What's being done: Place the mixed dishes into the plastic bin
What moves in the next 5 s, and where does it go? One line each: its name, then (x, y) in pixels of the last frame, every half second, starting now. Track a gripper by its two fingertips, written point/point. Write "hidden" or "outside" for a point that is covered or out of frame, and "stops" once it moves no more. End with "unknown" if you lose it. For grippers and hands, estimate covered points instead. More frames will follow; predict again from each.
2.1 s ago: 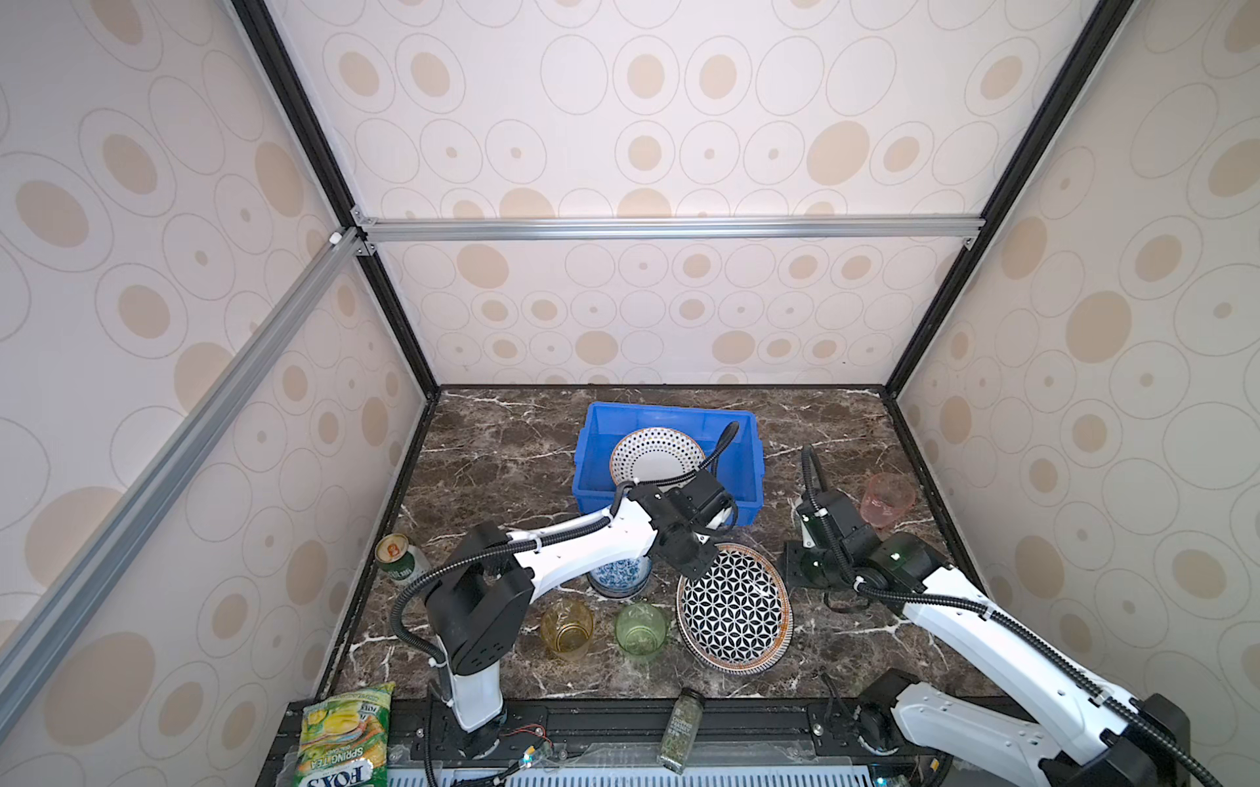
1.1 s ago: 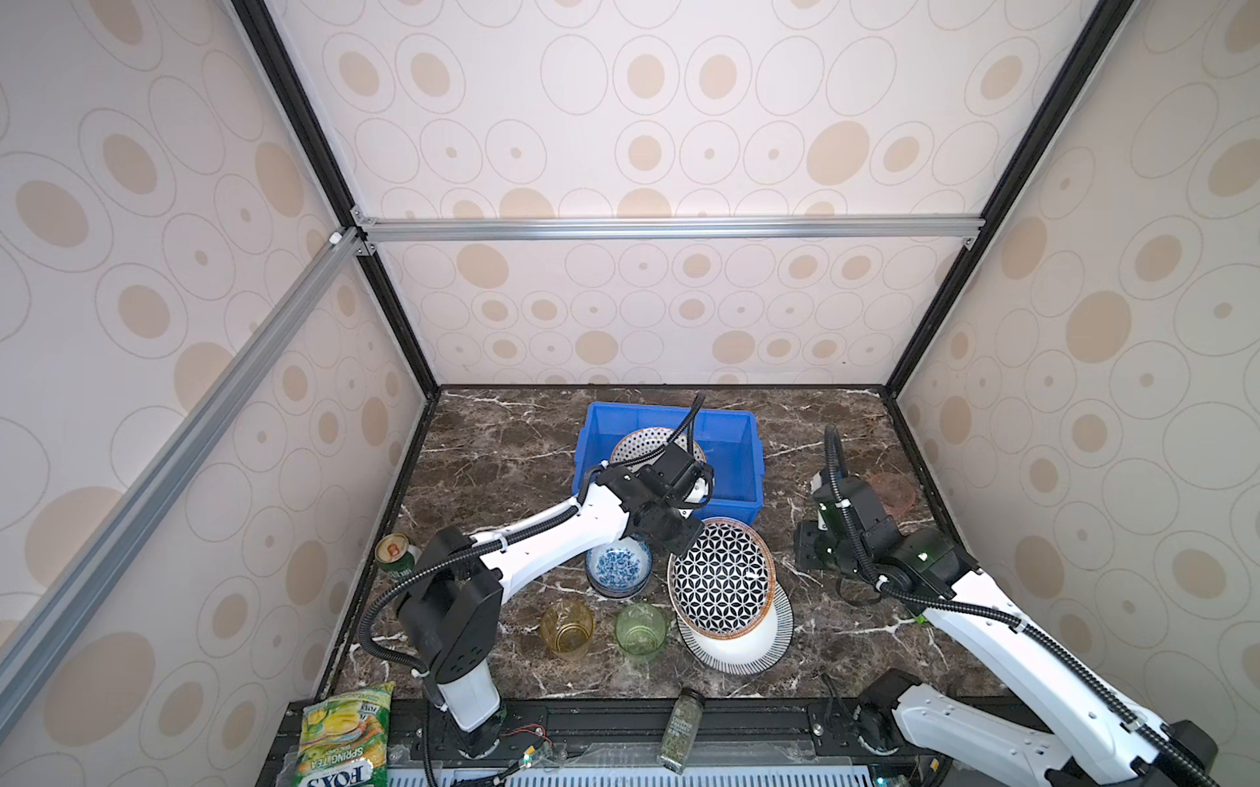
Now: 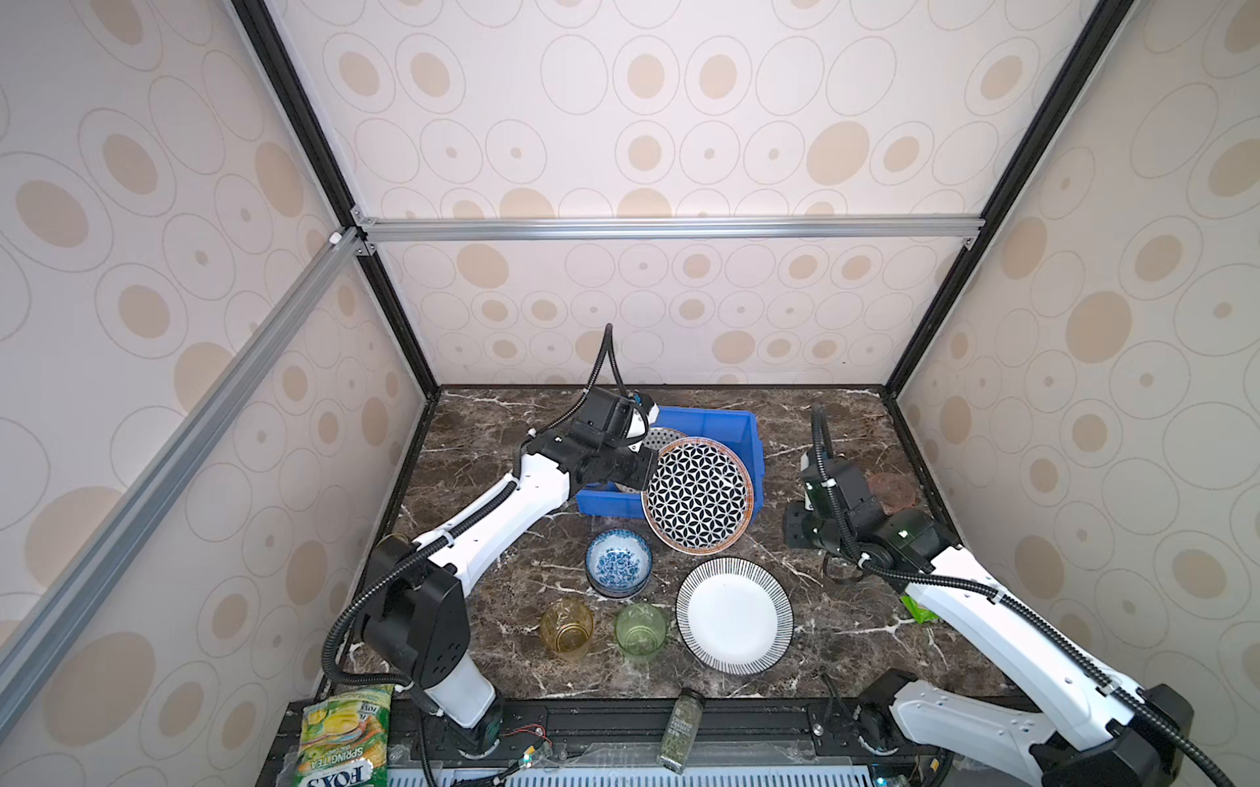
black-and-white patterned plate with orange rim: (697, 494) (673, 445) (666, 446) (661, 447) (658, 453) stops
robot's left gripper: (654, 466)/(655, 466) (629, 426)/(630, 426) (622, 428)/(624, 428) (619, 427)/(621, 427) (619, 437)/(620, 436) (618, 439)/(619, 439) (615, 444)/(616, 444) stops
robot's right gripper: (787, 515)/(799, 516) (775, 505)/(787, 506) (764, 495)/(775, 495) (760, 498)/(771, 498) stops

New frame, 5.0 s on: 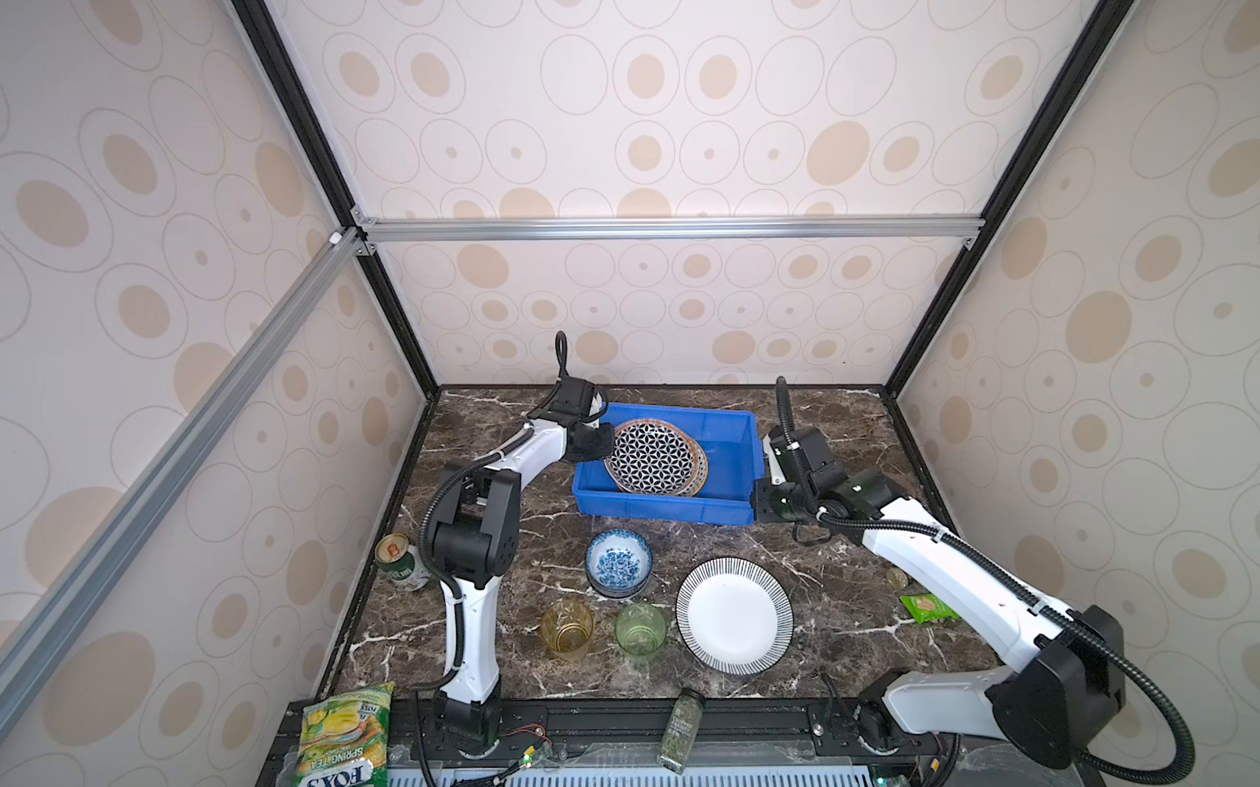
robot's left gripper: (611, 449)/(612, 449) (618, 444)/(620, 444) (619, 444)/(619, 444) (629, 443)/(630, 443) (629, 450)/(630, 450) (627, 451)/(629, 450) (622, 452)/(626, 452) (616, 455)/(626, 455) (619, 438)/(631, 438) (626, 425)/(640, 427) (653, 449)/(667, 454)
robot's right gripper: (753, 499)/(764, 499) (750, 501)/(761, 502) (749, 505)/(760, 505) (751, 505)/(762, 505) (751, 505)/(762, 505) (750, 506)/(760, 507) (749, 508)/(759, 508) (749, 510)/(760, 510) (753, 515)/(766, 515) (764, 522)/(777, 522) (781, 552)/(796, 553)

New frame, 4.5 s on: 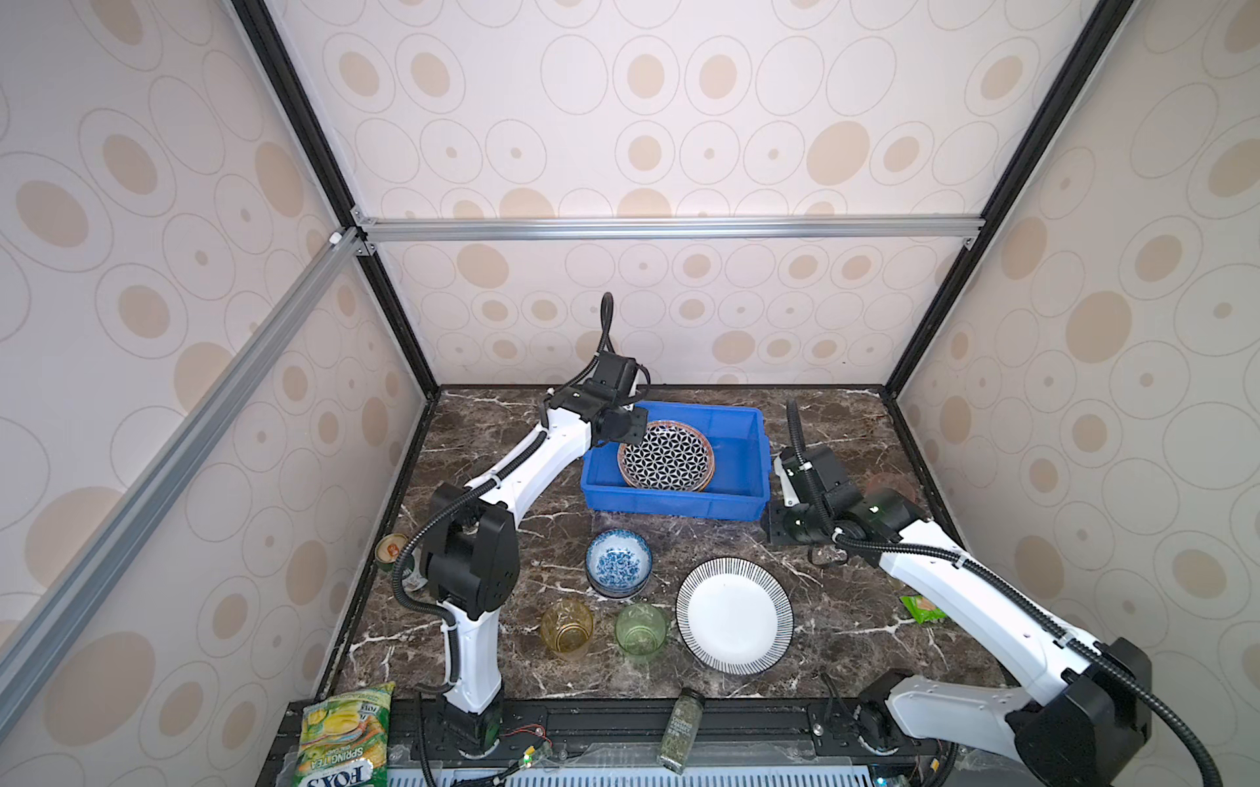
robot's left gripper: (626, 425)/(640, 427) (653, 449)/(667, 454) (672, 468)/(685, 473) (679, 500)/(692, 506) (687, 518)/(700, 526) (691, 537)/(703, 546) (691, 543)/(703, 552) (691, 543)/(702, 552) (688, 531)/(699, 540) (666, 485)/(680, 491) (633, 471)/(648, 474)
robot's right gripper: (764, 522)/(777, 522) (781, 552)/(796, 553) (793, 586)/(811, 588) (794, 608)/(812, 610) (786, 616)/(801, 619) (783, 617)/(794, 619) (784, 618)/(791, 620) (777, 614)/(782, 615) (775, 613)/(779, 614) (781, 605)/(783, 605) (787, 596)/(788, 597)

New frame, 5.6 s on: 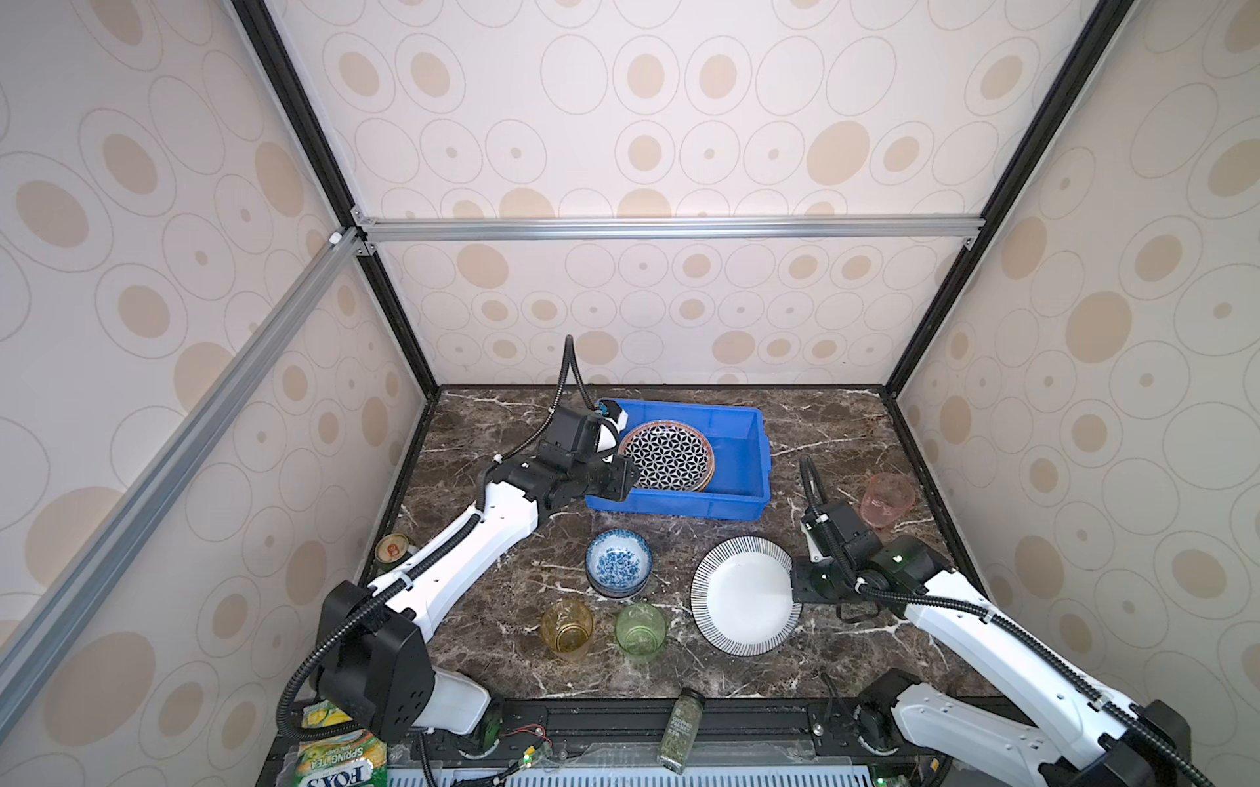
white plate with striped rim: (746, 594) (748, 569) (731, 535) (708, 496) (693, 460) (676, 444) (668, 443) stops
robot's left gripper: (623, 471)/(638, 473) (612, 465)/(627, 466) (612, 461)/(626, 461) (609, 445)/(622, 445) (598, 438)/(612, 437) stops
robot's right gripper: (798, 583)/(800, 583) (804, 557)/(805, 557) (787, 522)/(789, 523) (759, 483)/(760, 483) (743, 458)/(744, 458) (724, 443)/(725, 444) (714, 443)/(715, 443) (707, 440)/(708, 441) (705, 445)/(707, 446) stops

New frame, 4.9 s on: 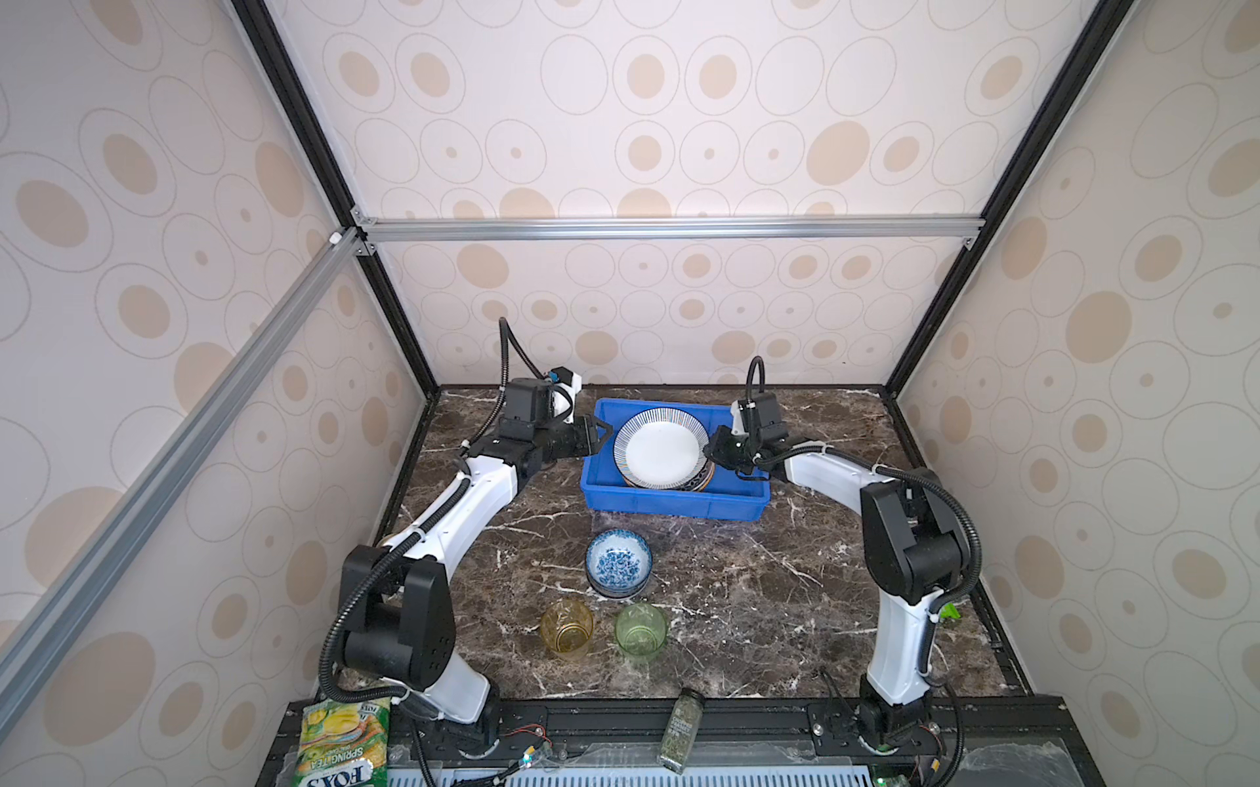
robot's left gripper: (598, 431)/(610, 428) (597, 433)/(610, 430) (597, 434)/(610, 431) (597, 434)/(610, 431) (597, 434)/(610, 431) (596, 430)/(609, 428) (596, 431)/(609, 428) (591, 437)/(604, 435) (569, 454)/(584, 451) (558, 473)/(575, 472) (579, 501)/(596, 501)
robot's right gripper: (704, 449)/(705, 450) (705, 454)/(706, 454) (704, 458)/(705, 458) (705, 459)/(706, 459) (705, 458)/(707, 460) (704, 457)/(709, 460) (704, 458)/(711, 461) (709, 449)/(722, 454) (713, 453)/(729, 457) (719, 465)/(739, 466) (728, 481)/(749, 481)

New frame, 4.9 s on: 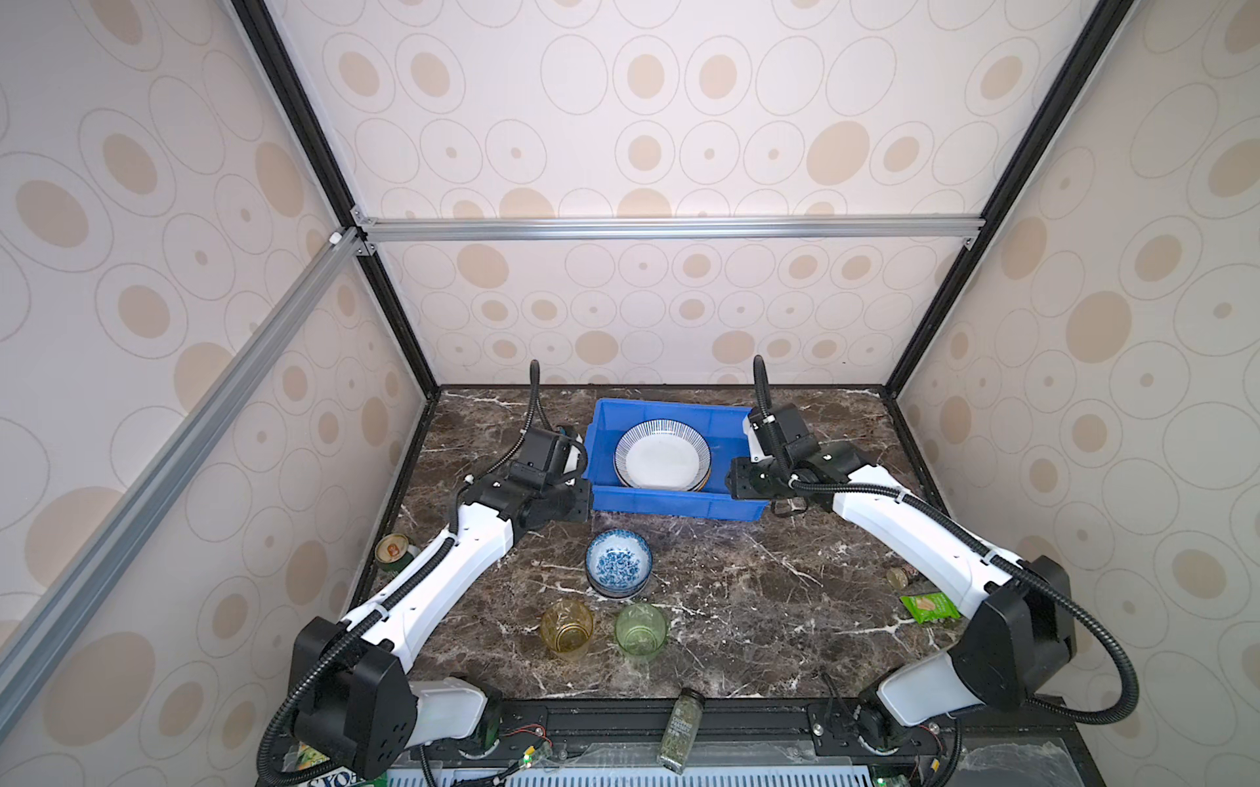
robot's left gripper: (576, 498)/(593, 498) (588, 520)/(605, 521) (586, 541)/(603, 542) (590, 543)/(605, 545) (593, 546)/(606, 547) (592, 545)/(602, 546) stops

